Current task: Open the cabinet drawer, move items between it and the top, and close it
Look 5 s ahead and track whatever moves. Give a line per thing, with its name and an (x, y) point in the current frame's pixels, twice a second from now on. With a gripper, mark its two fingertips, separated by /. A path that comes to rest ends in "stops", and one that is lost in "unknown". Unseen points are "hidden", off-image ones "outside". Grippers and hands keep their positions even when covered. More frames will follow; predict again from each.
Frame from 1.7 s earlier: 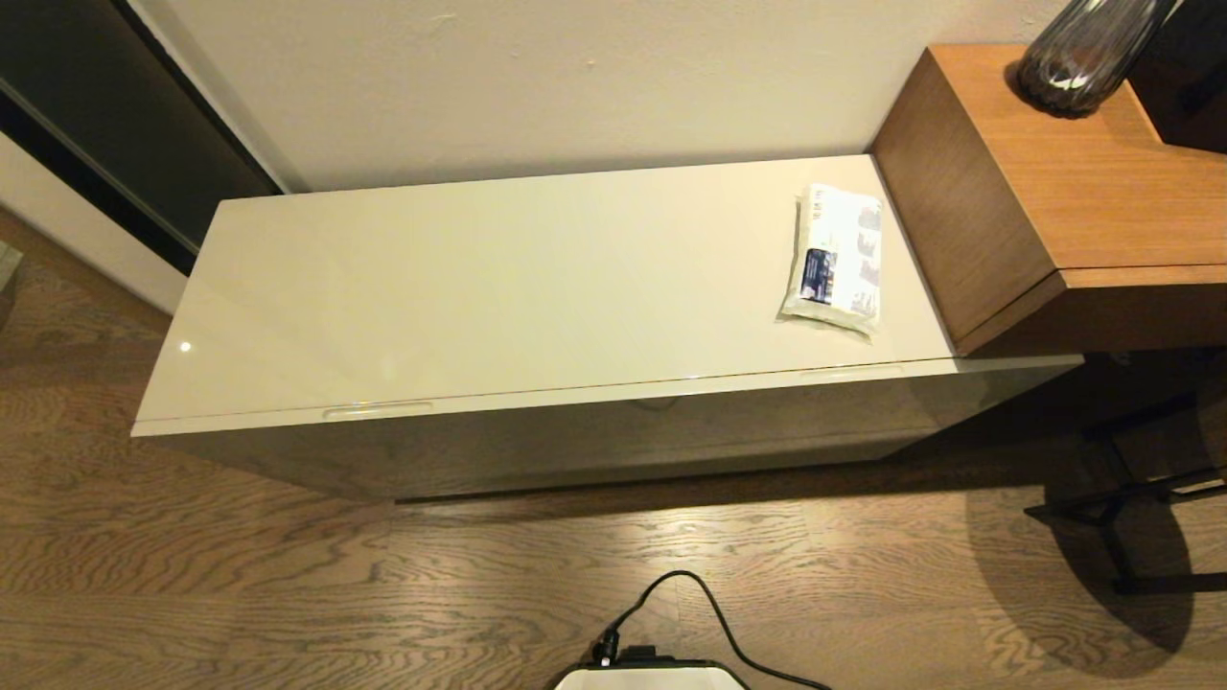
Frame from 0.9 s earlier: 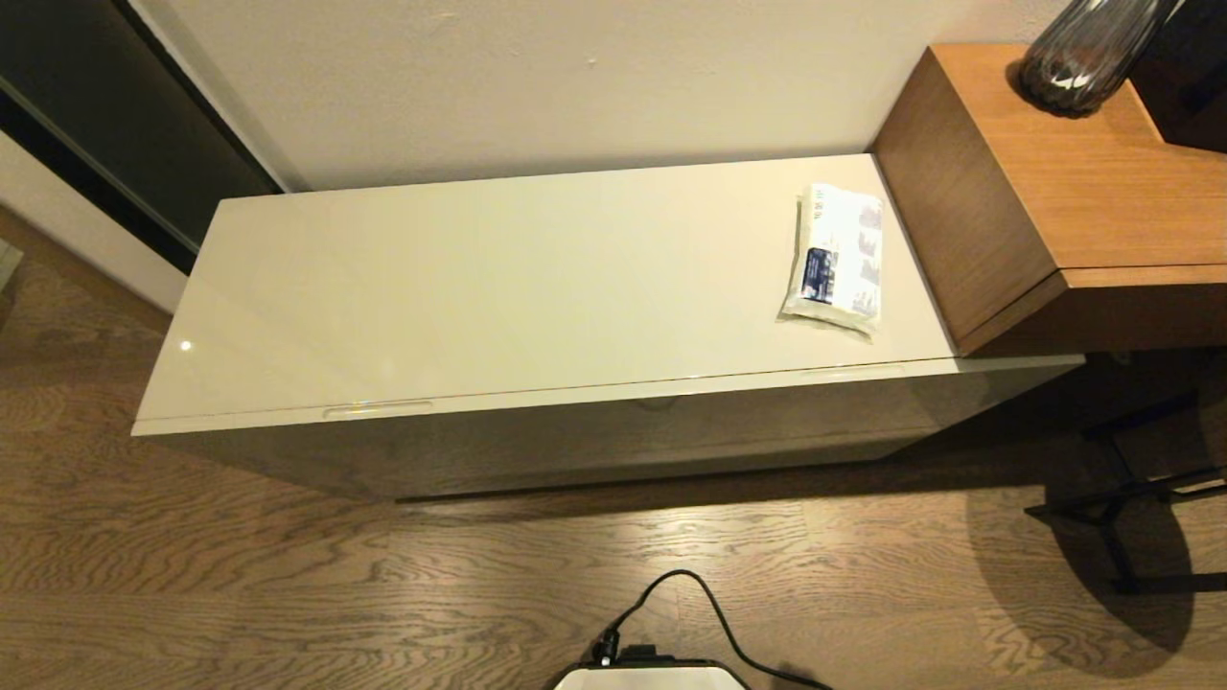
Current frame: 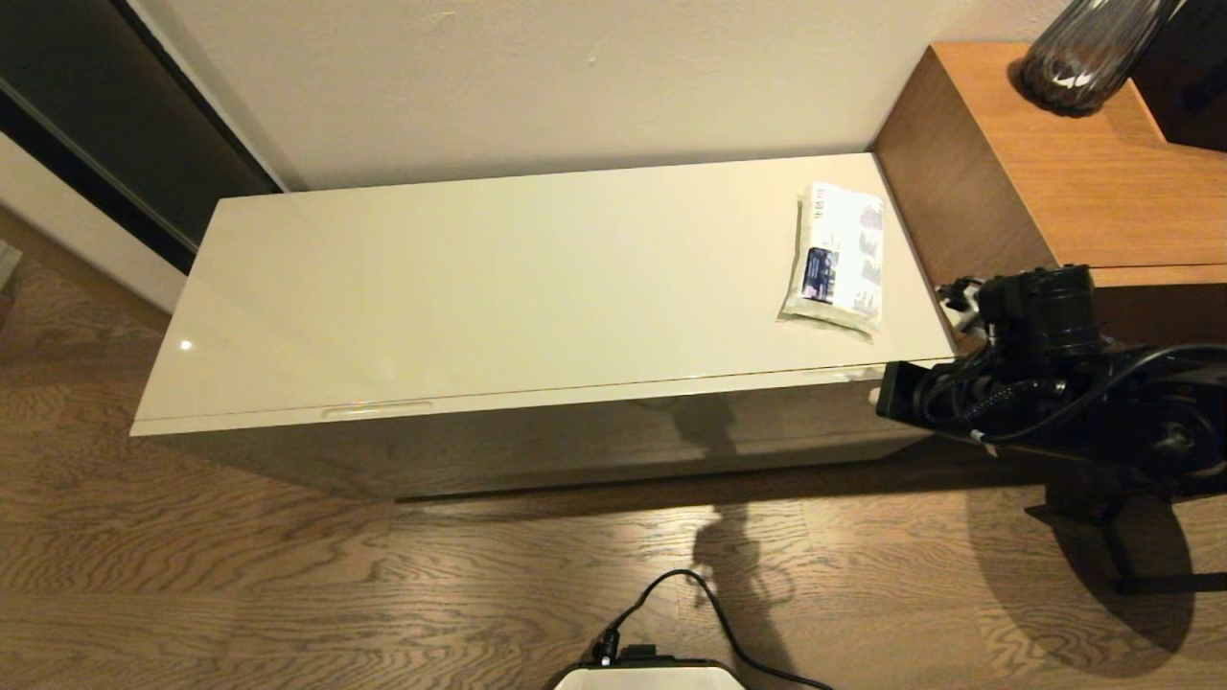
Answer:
glossy cream cabinet drawer: (610, 426) (610, 426) (610, 426) (610, 451) (613, 491) (616, 502) (619, 513) stops
brown and green food bag: hidden hidden hidden (558, 393) (562, 447) (562, 461) (563, 475) (564, 487) stops
robot's right gripper: (868, 384)/(870, 385) (841, 362)/(843, 362) (835, 382)/(837, 382) (855, 477)/(858, 478) (899, 542)/(902, 544) (1099, 669)/(1103, 671) (1160, 655)/(1164, 658) (964, 330)/(1002, 345) (867, 278)/(941, 301) (822, 263)/(899, 291) (803, 288)/(875, 314)

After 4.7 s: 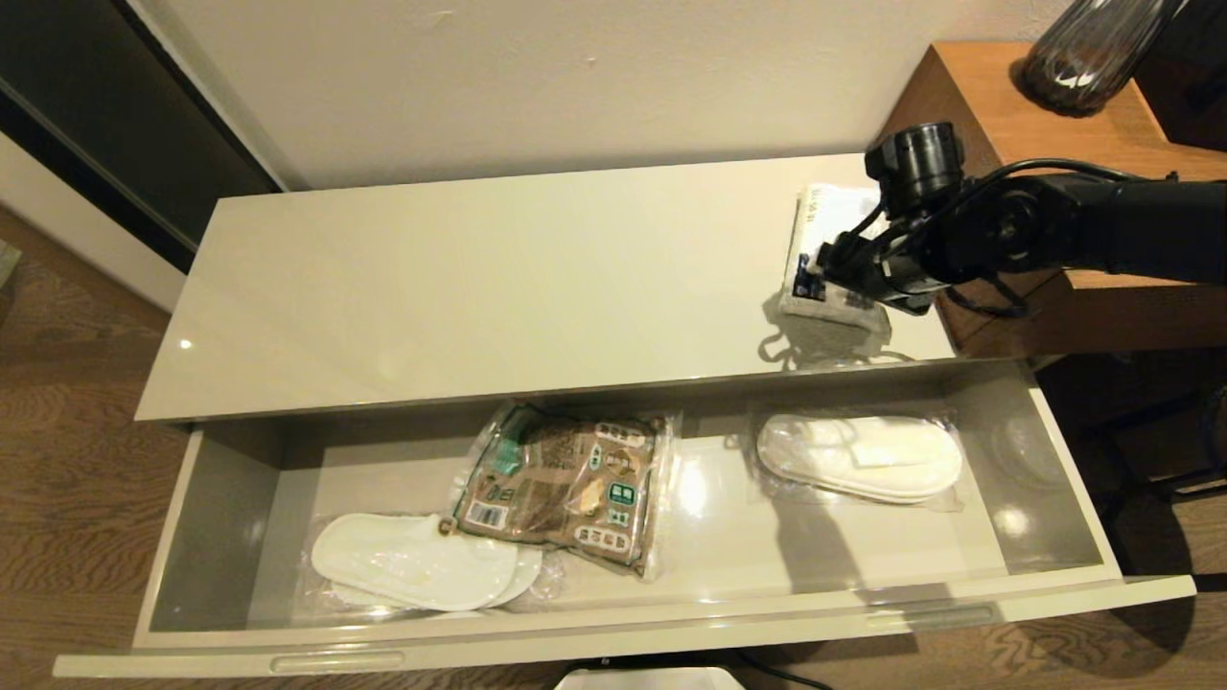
white and blue tissue pack: (834, 257) (832, 259) (859, 301) (888, 346) (930, 429) (872, 451) (851, 470) (869, 489) stops
robot's right gripper: (810, 272)/(885, 301) (810, 296)/(861, 315) (819, 318)/(855, 334) (867, 375)/(890, 386) (913, 463)/(939, 476) (850, 484)/(870, 497) (830, 493)/(864, 513) (825, 490)/(892, 529) (915, 499)/(992, 532) (1070, 578)/(1073, 580) outside

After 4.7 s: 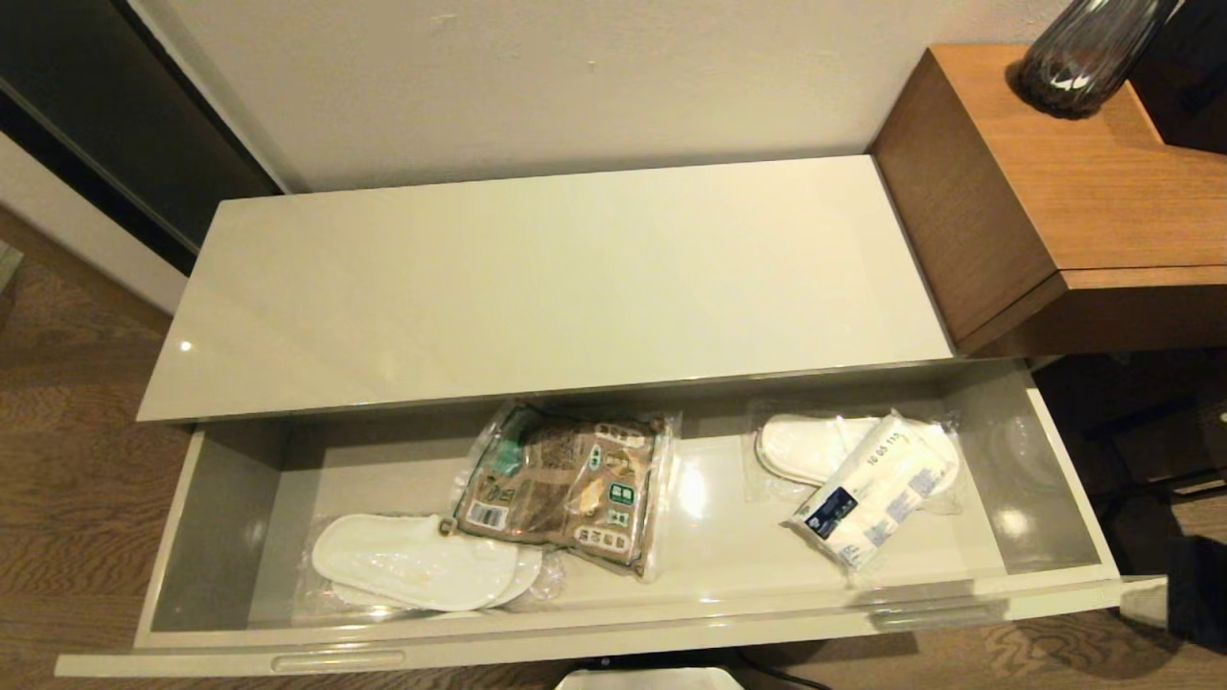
robot's left gripper: outside outside outside outside outside outside outside outside (62, 572)/(67, 573) (291, 509)/(295, 511) (429, 451)/(432, 452)
robot's right gripper: (1121, 614)/(1125, 615) outside outside outside outside outside stops

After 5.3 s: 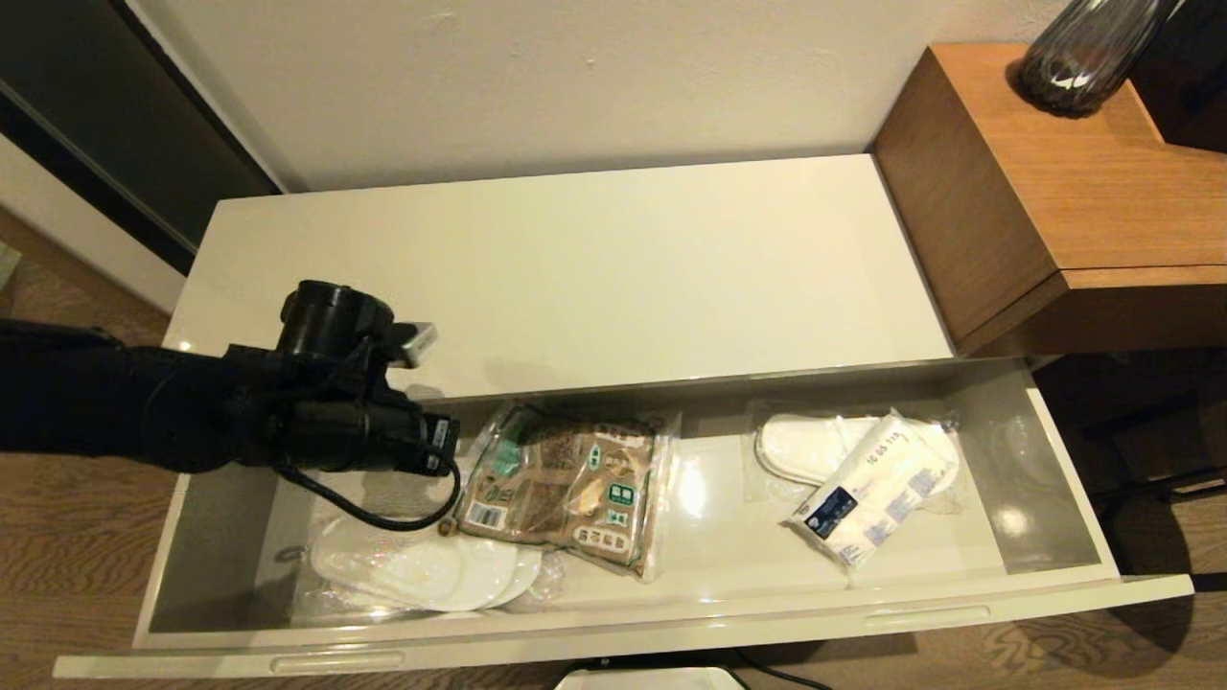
robot's left gripper: (450, 446)/(454, 446) (430, 503)/(433, 502) (417, 541)/(420, 540) (415, 546)/(418, 544) (446, 529)/(449, 528) (427, 517)/(454, 486) (430, 492)/(469, 450) (449, 478)/(493, 446) (460, 481)/(507, 450) (466, 456)/(513, 427) (479, 473)/(529, 450)

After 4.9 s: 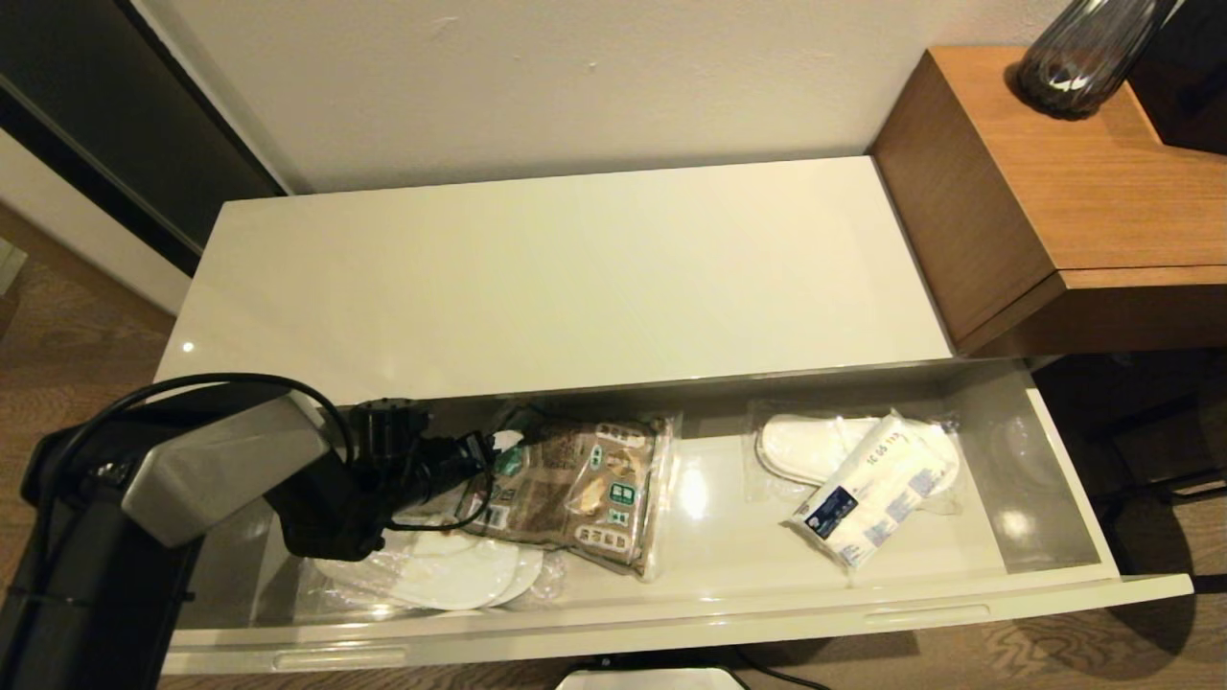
robot's left gripper: (472, 462)/(521, 440) (474, 505)/(526, 480) (467, 519)/(521, 489) (461, 554)/(516, 519) (453, 567)/(509, 530) (461, 489)/(513, 457) (455, 500)/(508, 467) (469, 512)/(516, 478) (482, 515)/(518, 475) (486, 508)/(523, 473) (494, 506)/(518, 483)

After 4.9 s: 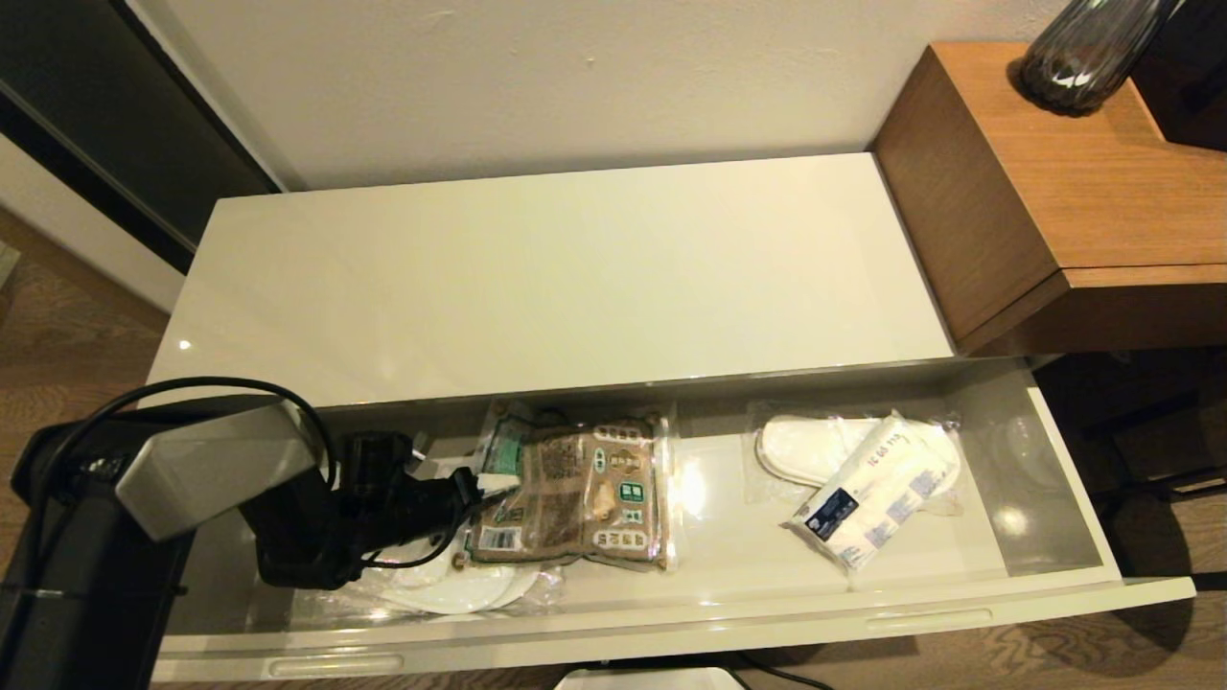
brown and green food bag: (571, 489) (560, 493) (549, 498) (538, 504) (519, 517) (495, 512) (454, 498) (440, 480) (426, 466) (437, 397) (470, 422)
robot's left gripper: (492, 508)/(519, 482) (504, 484)/(506, 482) (497, 471)/(499, 469) (472, 508)/(474, 506) (454, 531)/(457, 529) (436, 515)/(440, 513) (416, 472)/(420, 470) (400, 446)/(405, 444) (388, 376)/(393, 373) (366, 285)/(370, 283) (372, 195)/(376, 193)

